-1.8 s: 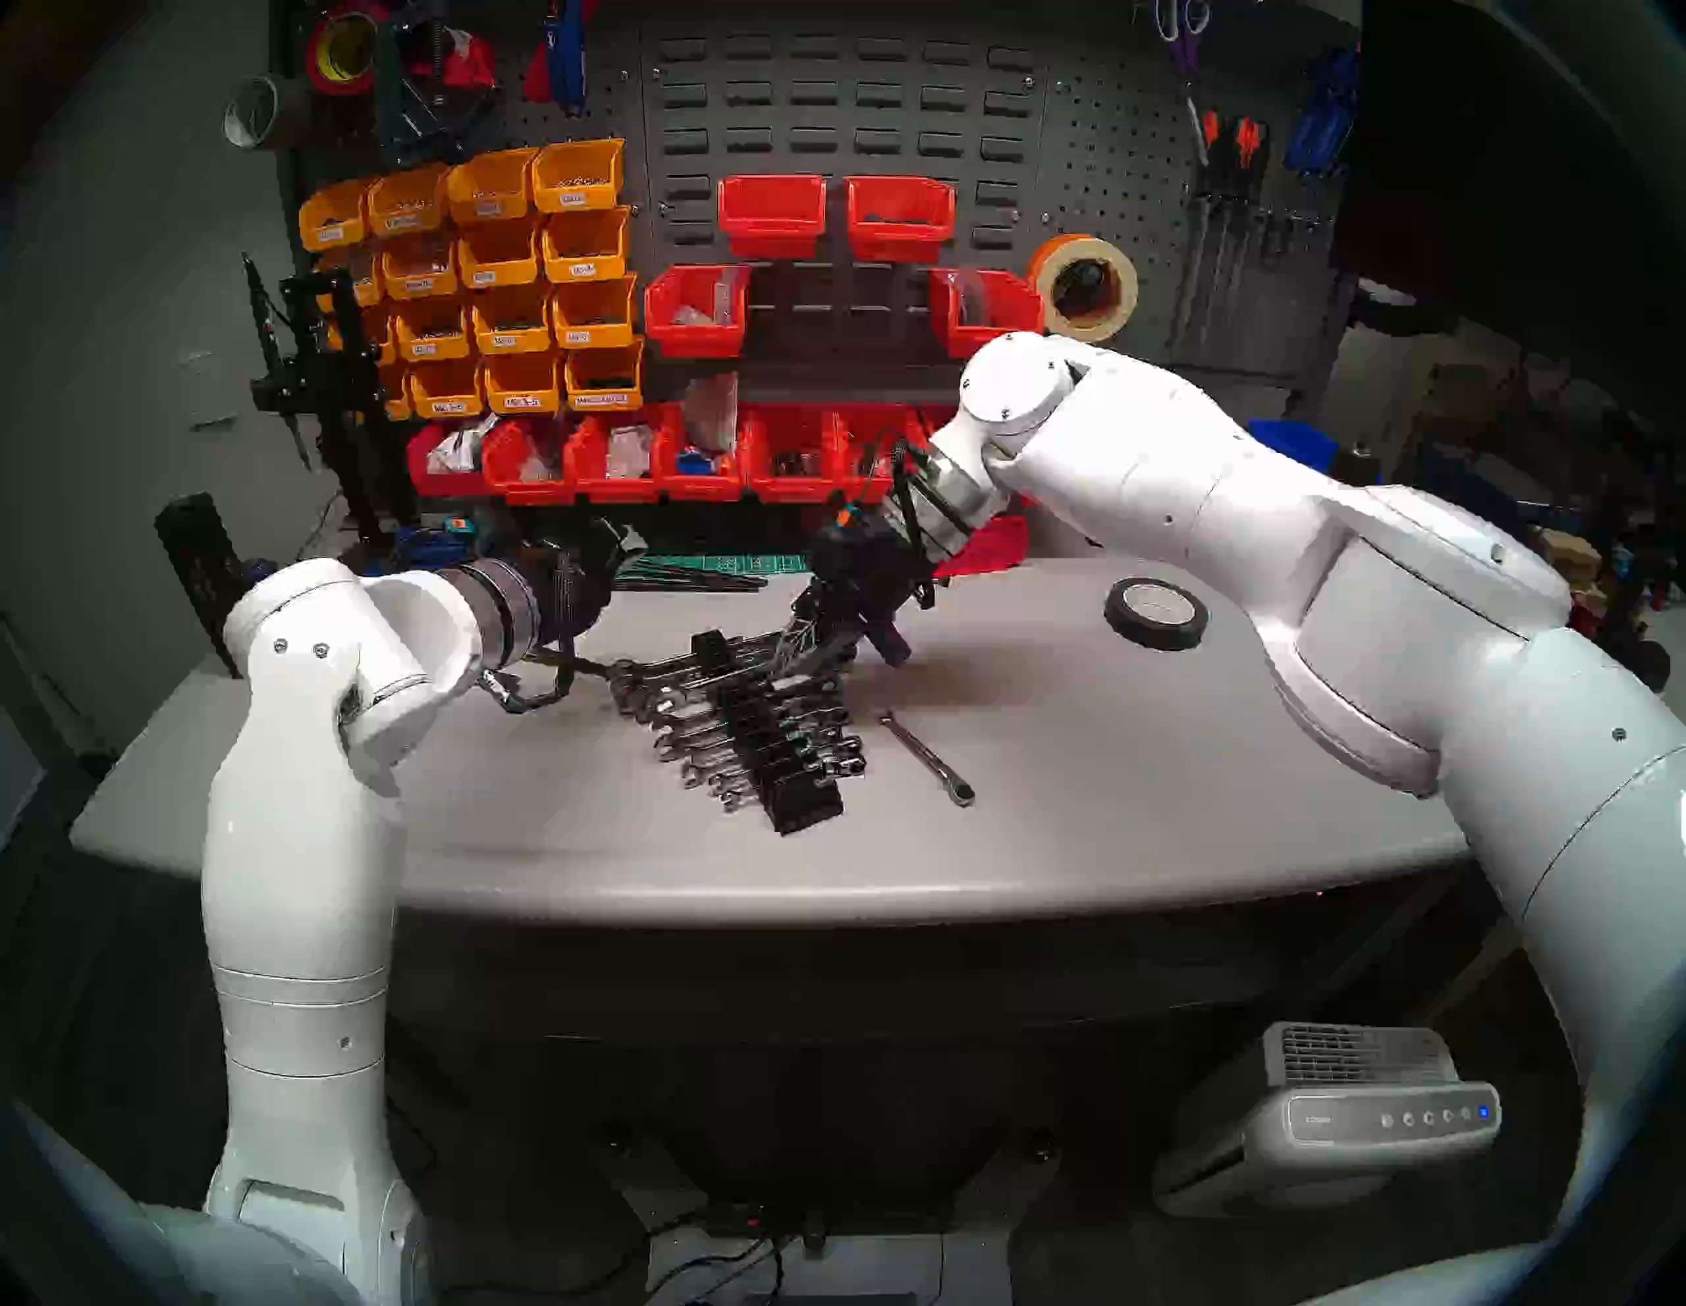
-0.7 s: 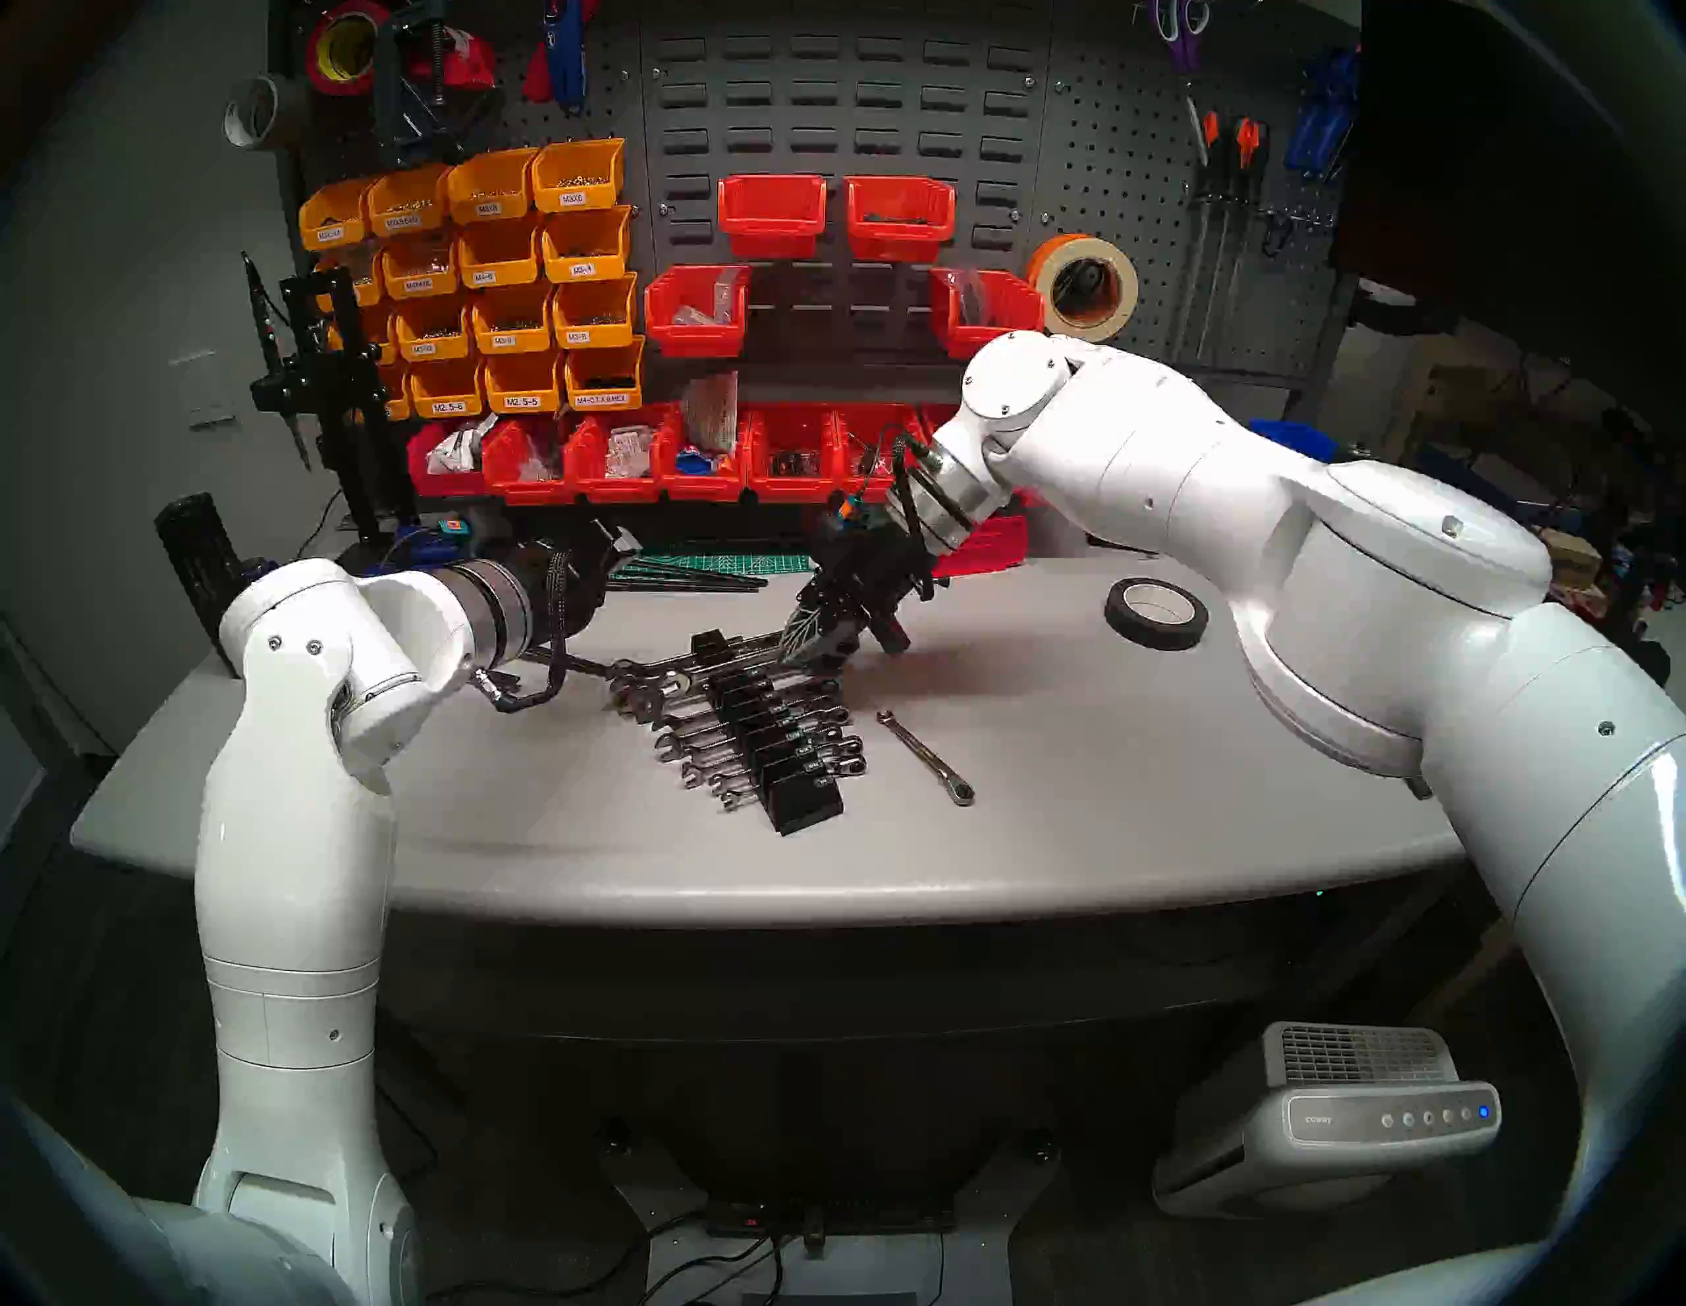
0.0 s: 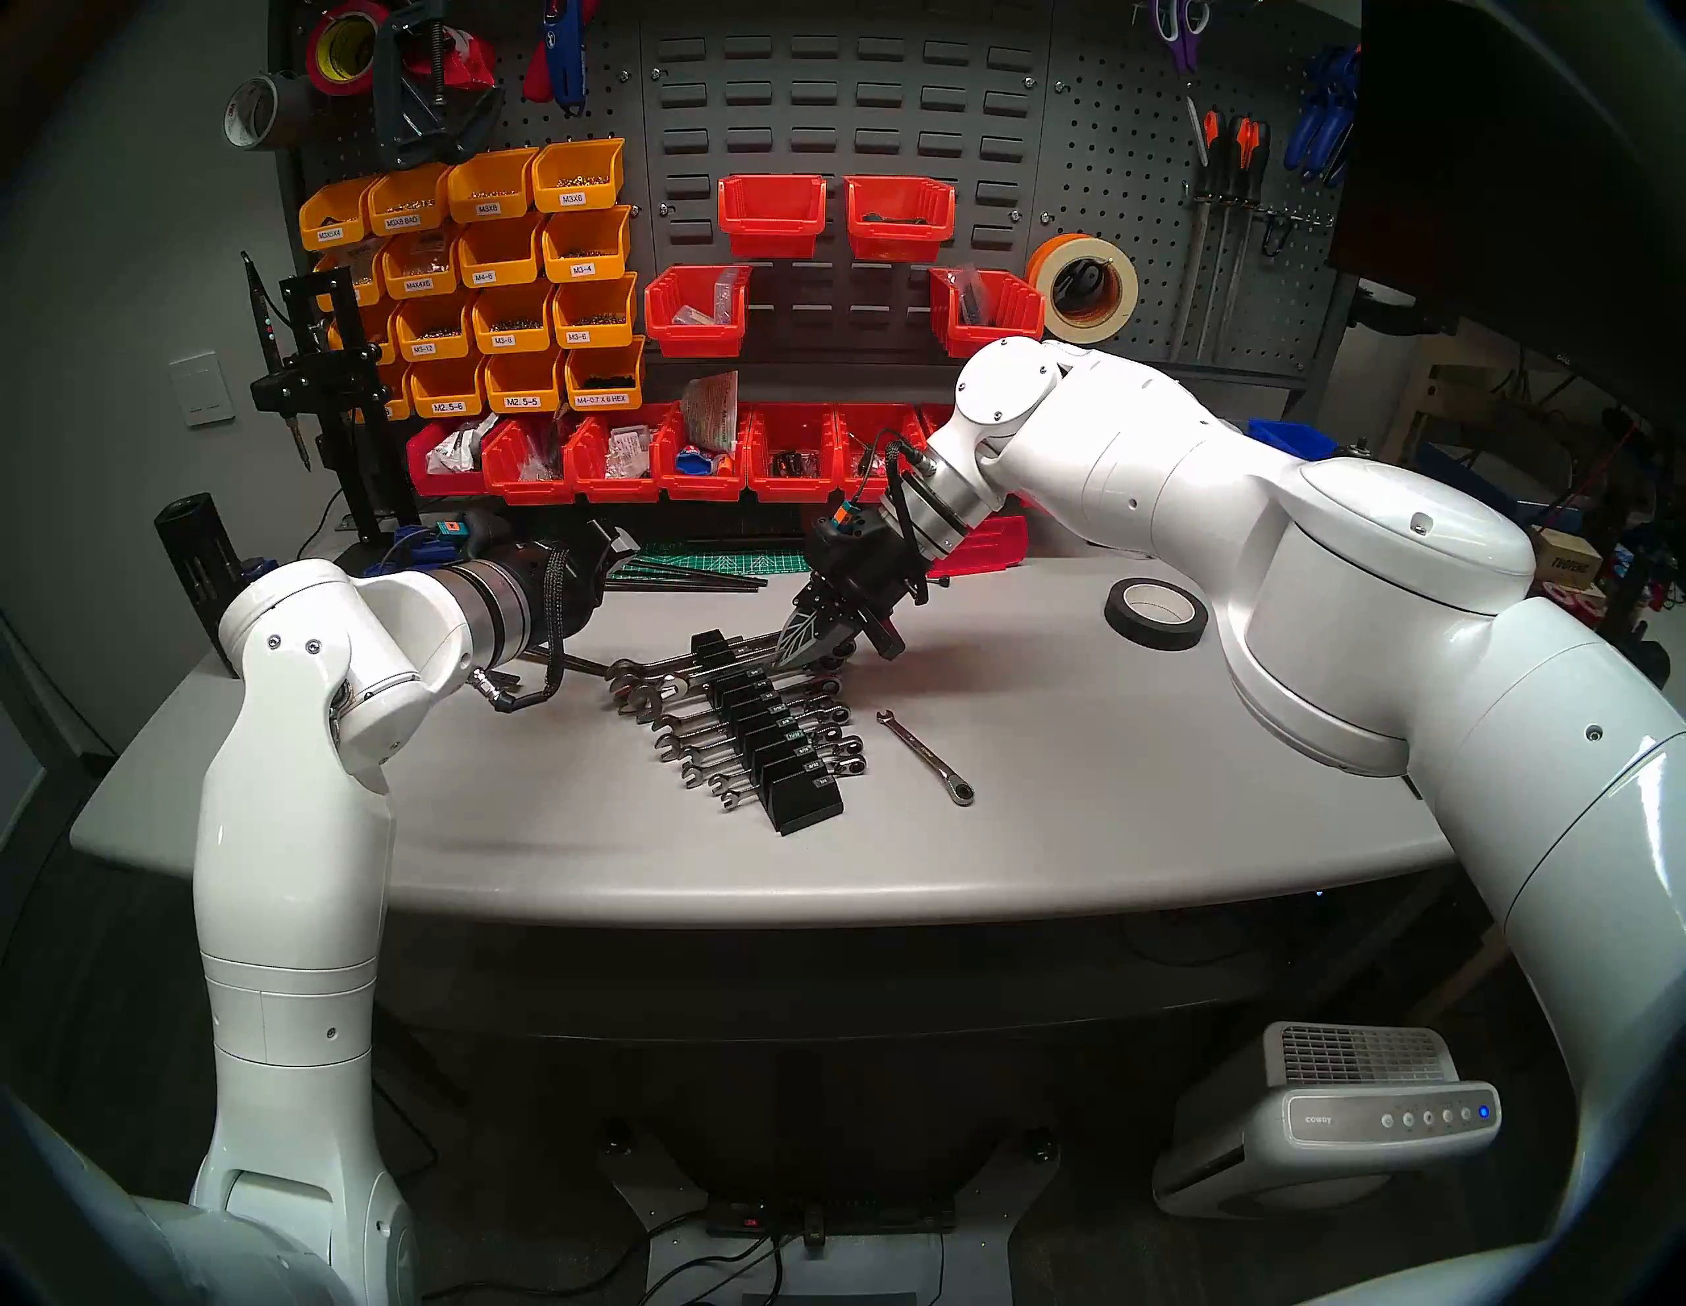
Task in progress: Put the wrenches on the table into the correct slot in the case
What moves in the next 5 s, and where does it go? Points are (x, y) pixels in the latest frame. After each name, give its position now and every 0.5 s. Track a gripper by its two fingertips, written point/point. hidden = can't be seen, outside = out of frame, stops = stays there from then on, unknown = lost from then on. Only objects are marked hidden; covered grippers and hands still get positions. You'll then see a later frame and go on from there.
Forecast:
robot's right gripper: (810, 640)/(811, 641) (805, 642)/(806, 643) (802, 643)/(803, 645) (800, 643)/(801, 644) (796, 640)/(797, 642) (798, 648)/(799, 649) (807, 650)/(808, 651) (804, 647)/(806, 651) (797, 634)/(802, 642) (782, 597)/(790, 611) (798, 568)/(809, 588)

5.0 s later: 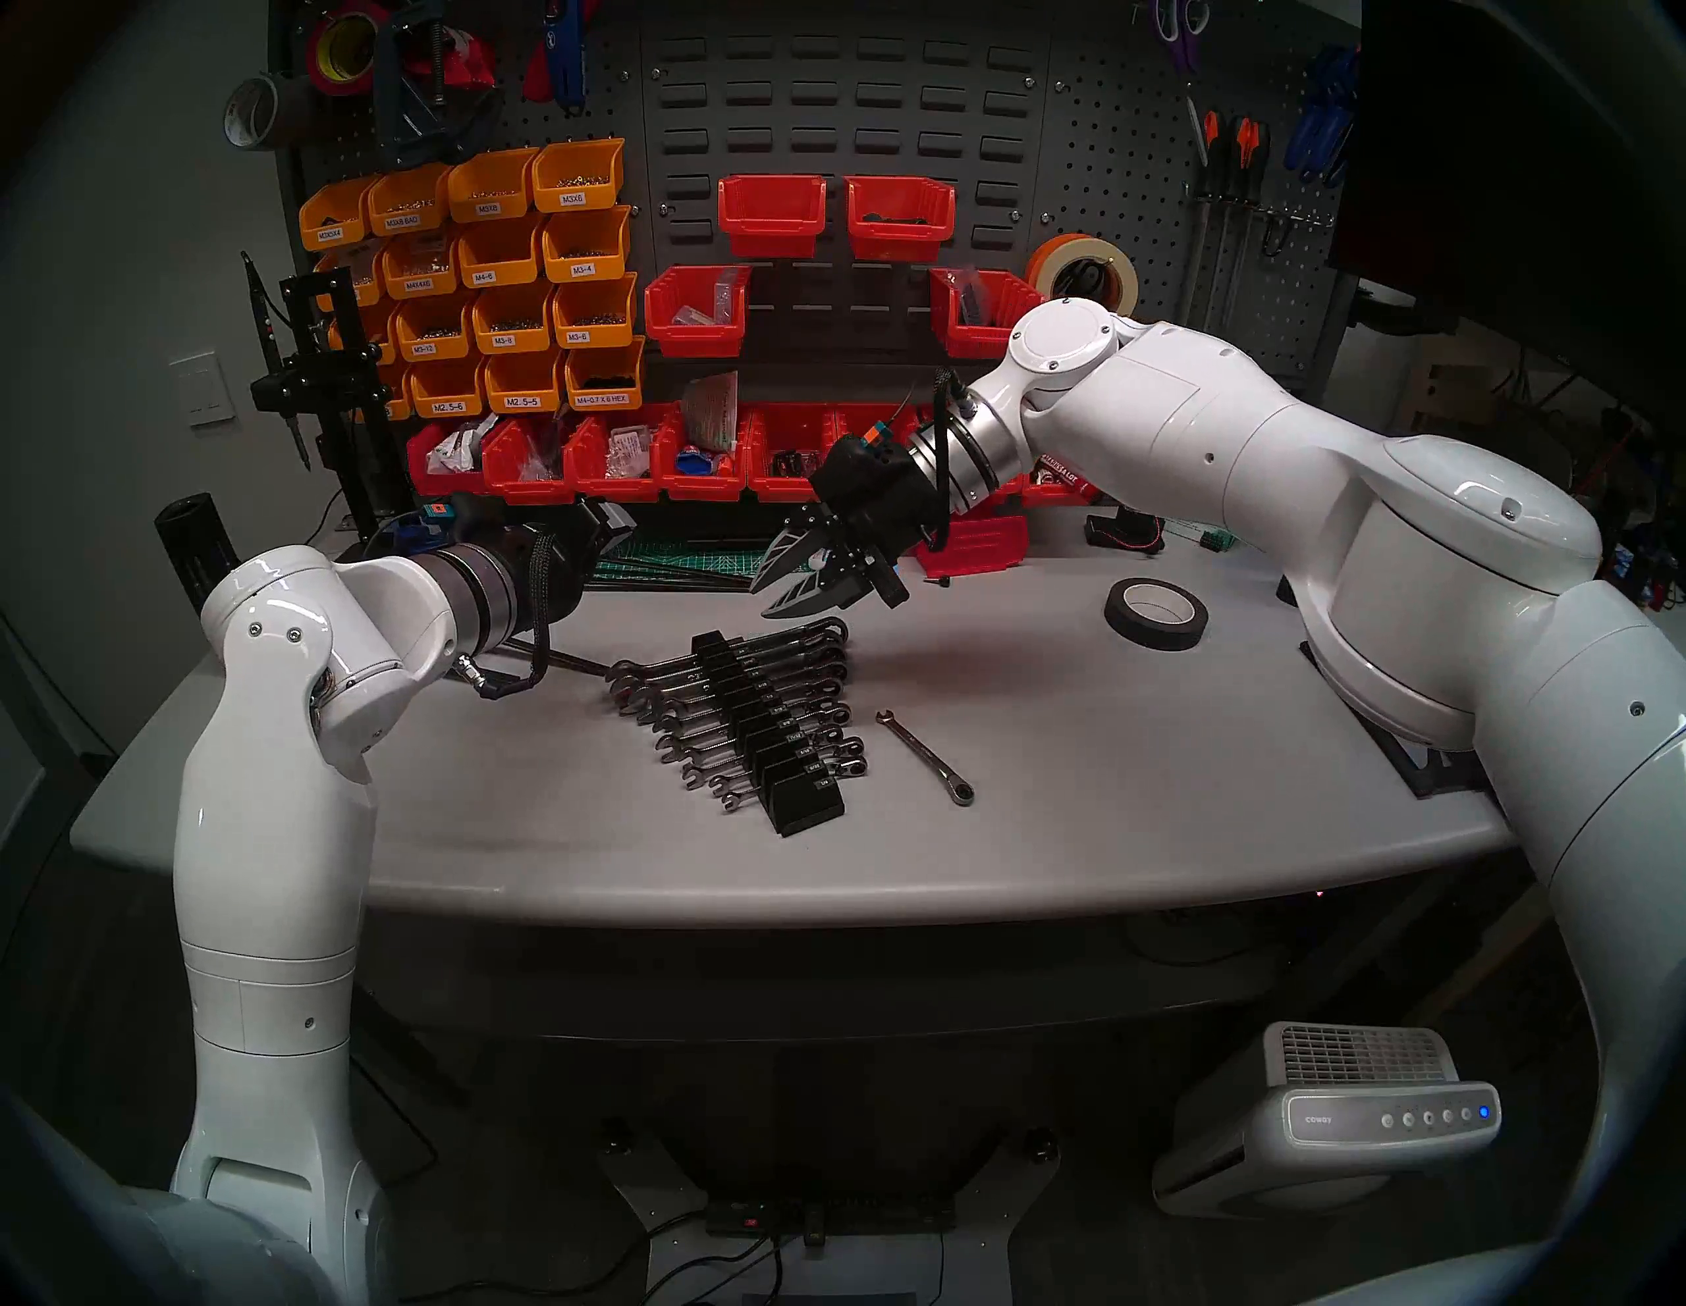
robot's left gripper: (565, 577)/(610, 528) (558, 569)/(607, 522) (536, 568)/(593, 516) (515, 551)/(573, 498) (506, 547)/(565, 494) stops
robot's right gripper: (798, 568)/(809, 588) (799, 562)/(826, 608) (809, 550)/(838, 615) (807, 533)/(831, 620) (825, 530)/(838, 622) (877, 572)/(884, 661) (941, 587)/(938, 675) (978, 625)/(965, 716) (1019, 642)/(993, 728) (1018, 669)/(989, 752) (1015, 690)/(987, 773)

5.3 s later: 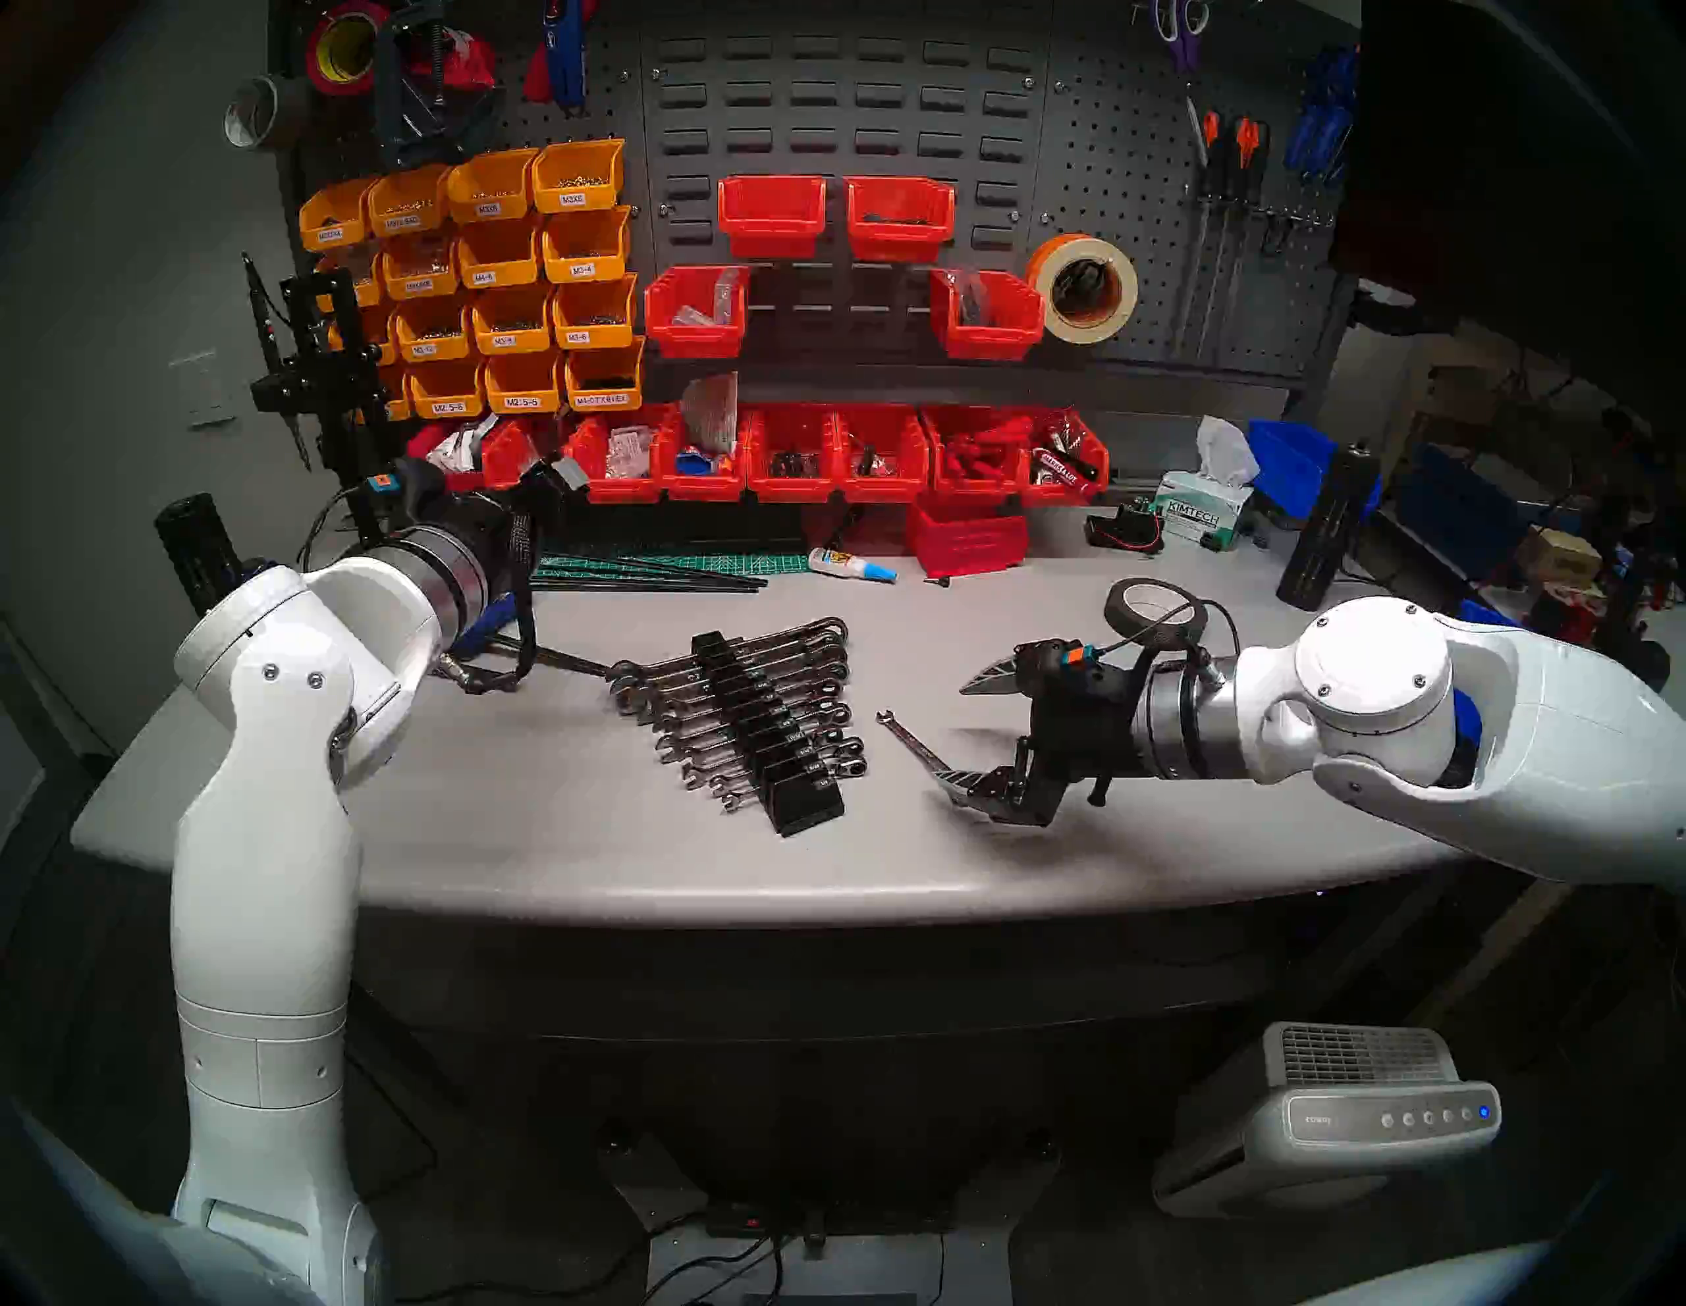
small silver wrench: (925, 756) (927, 755) (936, 744) (940, 736) (940, 735) (940, 735) (940, 735) (940, 732) (946, 729) (928, 712) (911, 694)
robot's right gripper: (1006, 696)/(979, 778) (1012, 714)/(991, 798) (1041, 700)/(1018, 782) (1052, 684)/(1028, 762) (1029, 662)/(1007, 734) (1030, 675)/(1012, 744) (1013, 691)/(1001, 765) (1014, 708)/(1007, 761) (1021, 724)/(1020, 734) (1015, 684)/(1015, 686) (982, 652)/(982, 653)

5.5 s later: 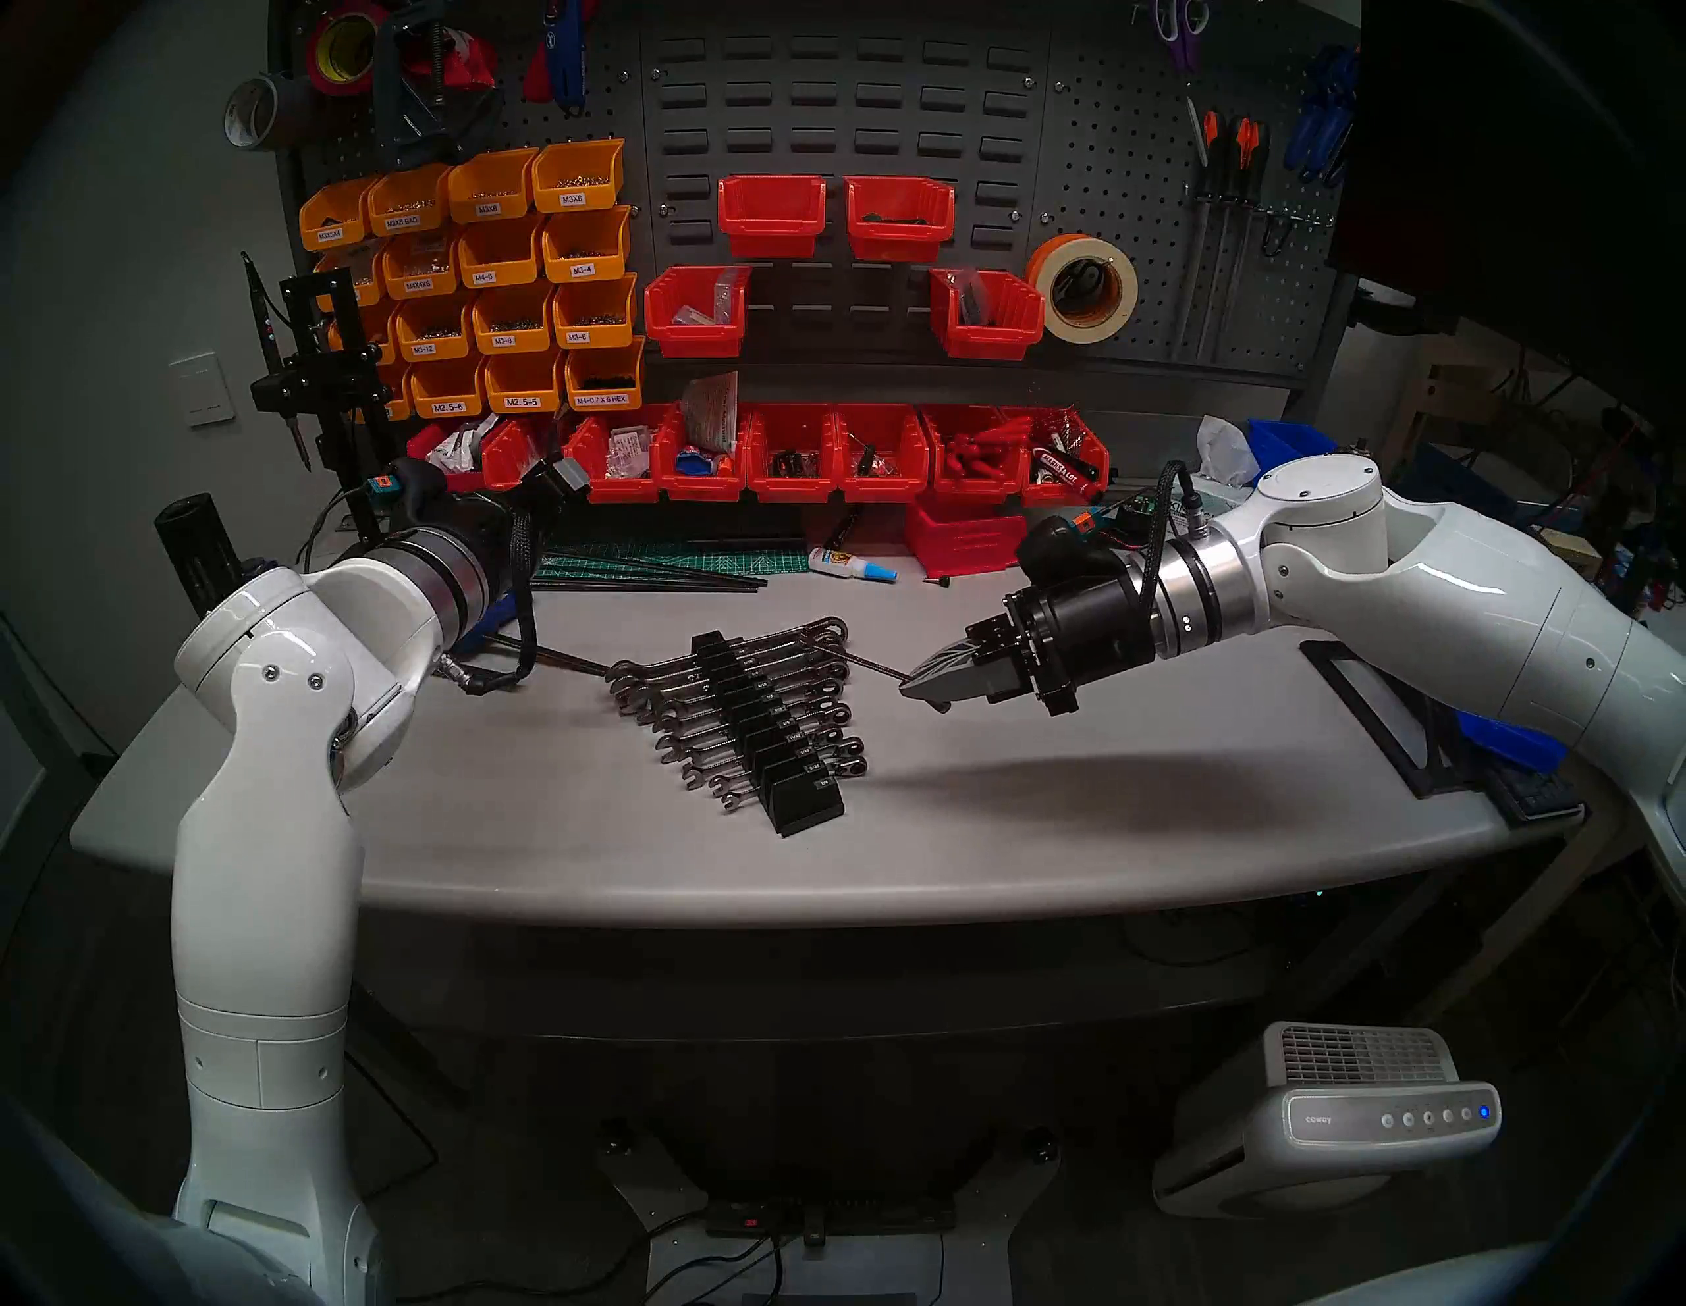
small silver wrench: (893, 677) (880, 679) (886, 674) (907, 669) (902, 678) (883, 689) (865, 699) (856, 703) (864, 696) (870, 697) (878, 701)
robot's left gripper: (502, 536)/(562, 483) (502, 536)/(562, 483) (502, 536)/(562, 483) (503, 536)/(562, 483) (503, 536)/(562, 483) (502, 536)/(562, 483) (502, 536)/(562, 483) (502, 536)/(562, 483) (544, 513)/(547, 511) (590, 568)/(592, 568) (631, 626)/(633, 626)
robot's right gripper: (963, 677)/(964, 679) (955, 681)/(955, 682) (957, 680)/(958, 682) (987, 668)/(988, 669) (973, 682)/(974, 682) (942, 693)/(943, 693) (931, 697)/(932, 698) (921, 697)/(922, 698) (932, 685)/(933, 686) (938, 687)/(939, 688) (949, 692)/(951, 693)

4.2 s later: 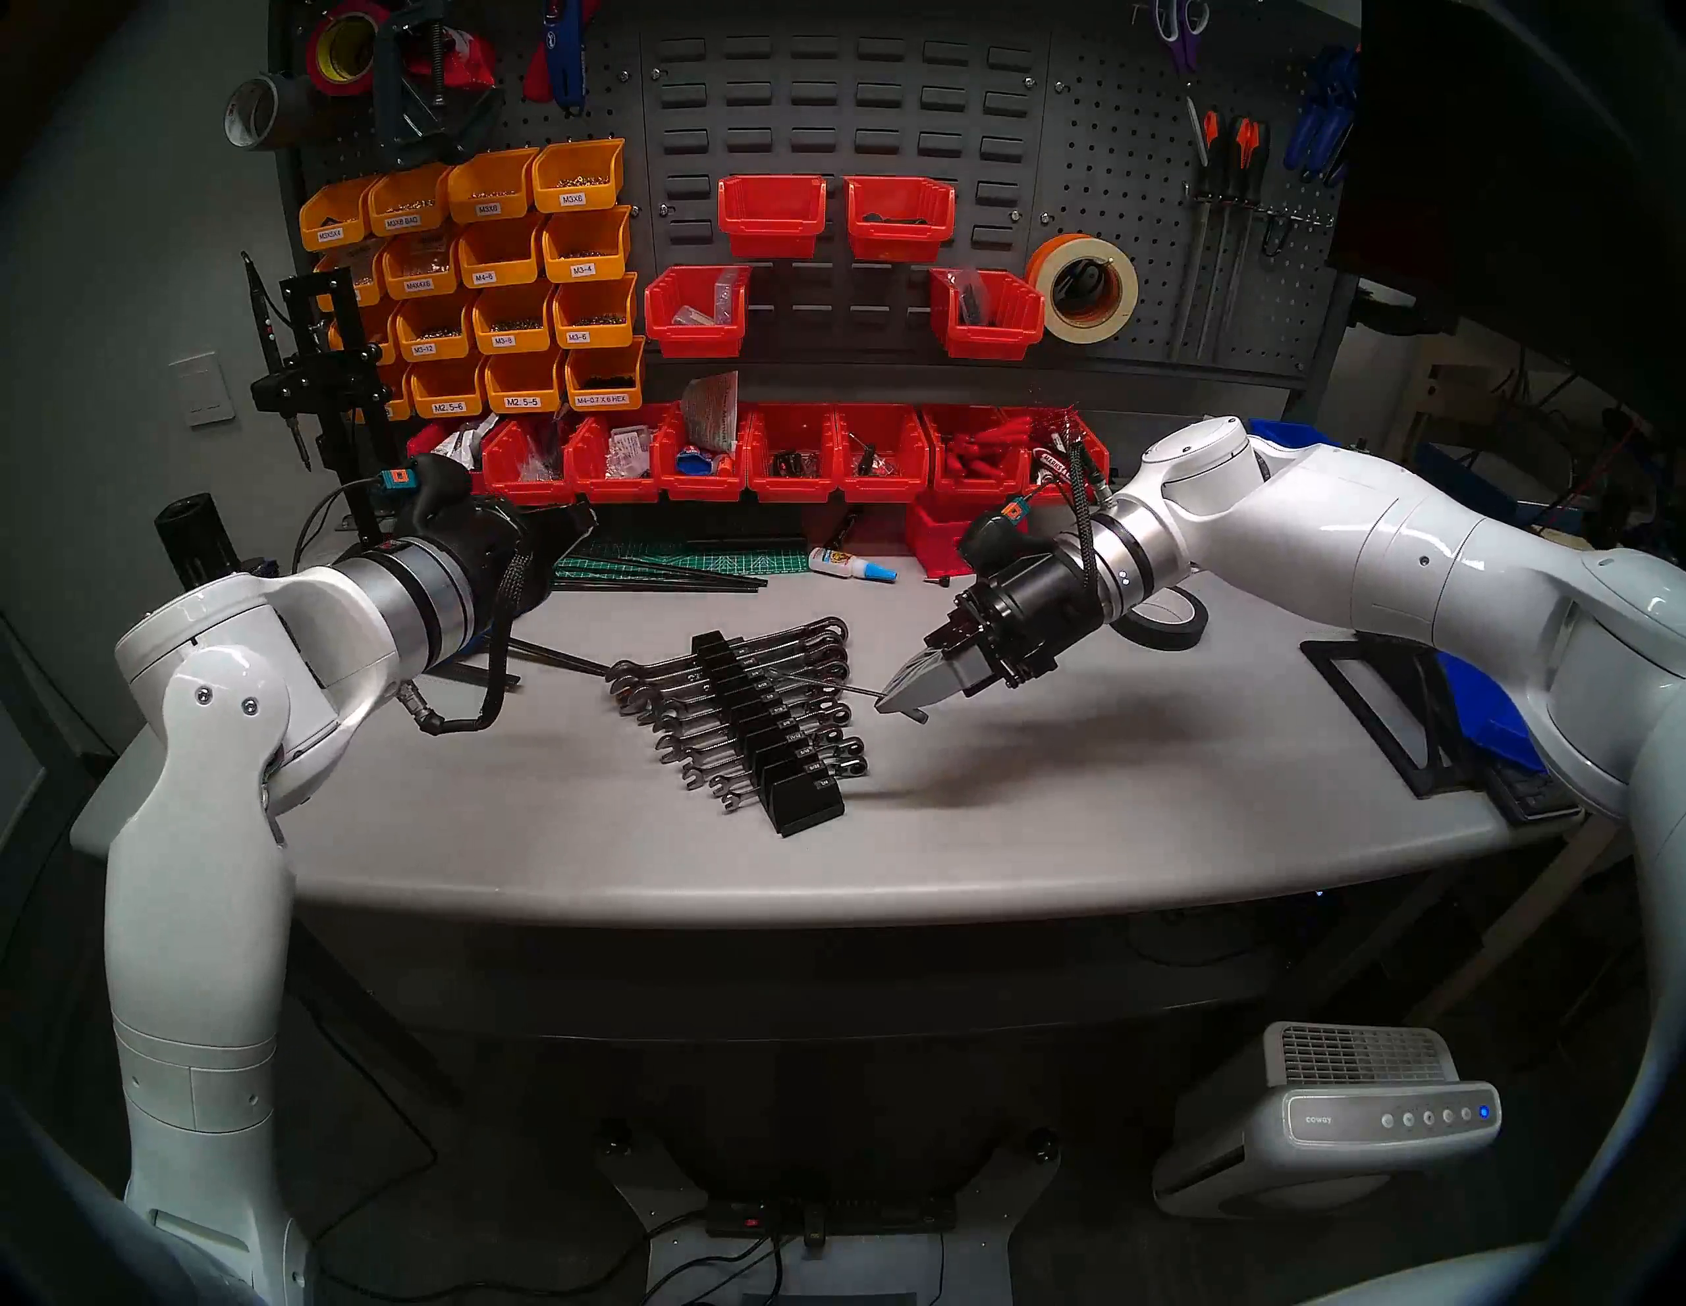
small silver wrench: (867, 692) (872, 700) (882, 702) (891, 703) (897, 703) (902, 703) (907, 700) (911, 698) (906, 693) stops
robot's left gripper: (563, 529)/(566, 528) (603, 586)/(606, 585) (646, 653)/(649, 652) (668, 678)/(670, 678) (681, 702)/(683, 702) (691, 708)/(693, 708) (697, 707)/(699, 707) (705, 704)/(708, 704) (690, 678)/(693, 679) (697, 668)/(700, 669) (712, 681)/(715, 682)
robot's right gripper: (934, 684)/(935, 685) (942, 690)/(943, 691) (956, 693)/(956, 693) (965, 693)/(966, 694) (972, 693)/(973, 694) (978, 694)/(979, 695) (981, 693)/(982, 693) (986, 689)/(988, 690) (984, 680)/(986, 680) stops

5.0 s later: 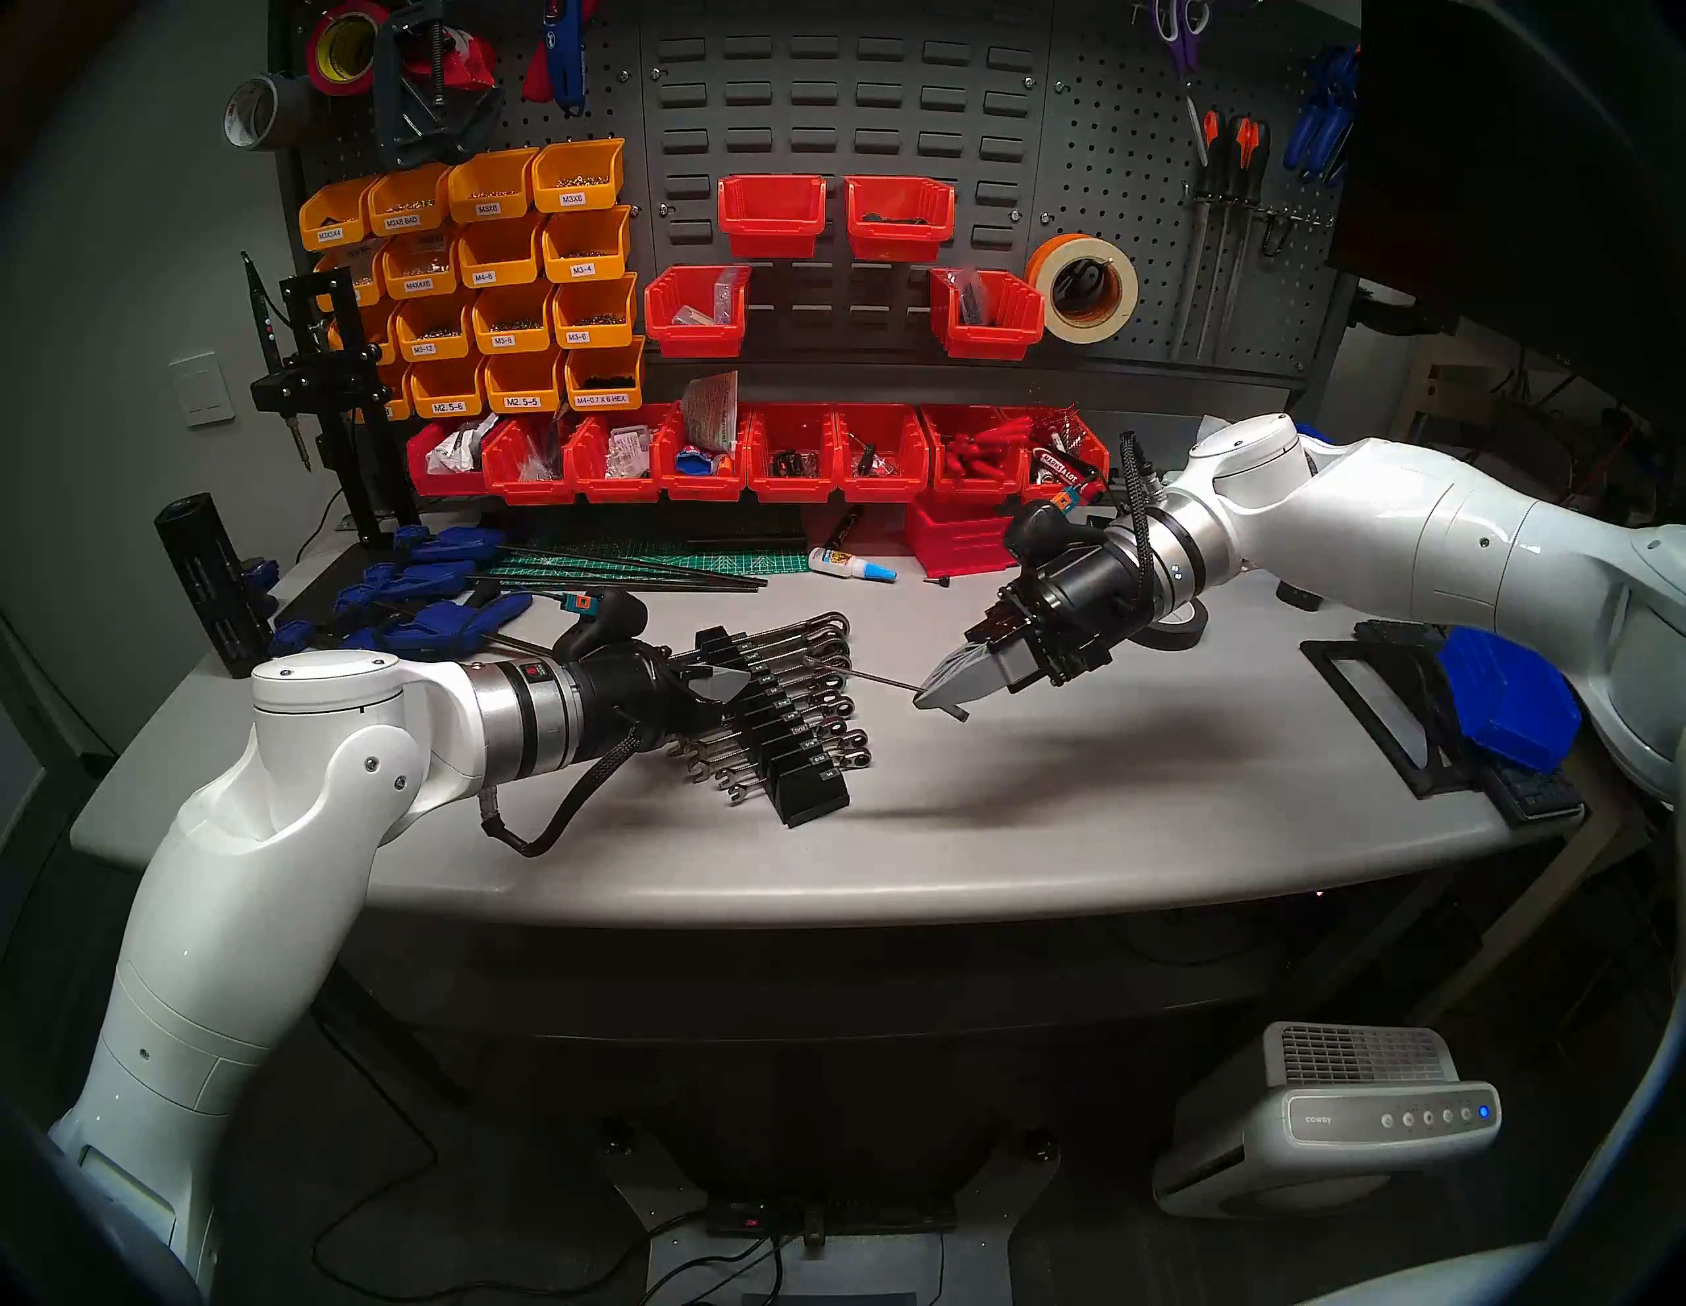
robot's left gripper: (712, 681)/(715, 682) (710, 677)/(713, 678) (703, 683)/(706, 684) (706, 678)/(709, 679) (699, 670)/(702, 671) (693, 668)/(695, 669) (694, 667)/(696, 669) (687, 662)/(689, 664) (686, 646)/(688, 647) (690, 600)/(692, 601) (679, 627)/(681, 628)

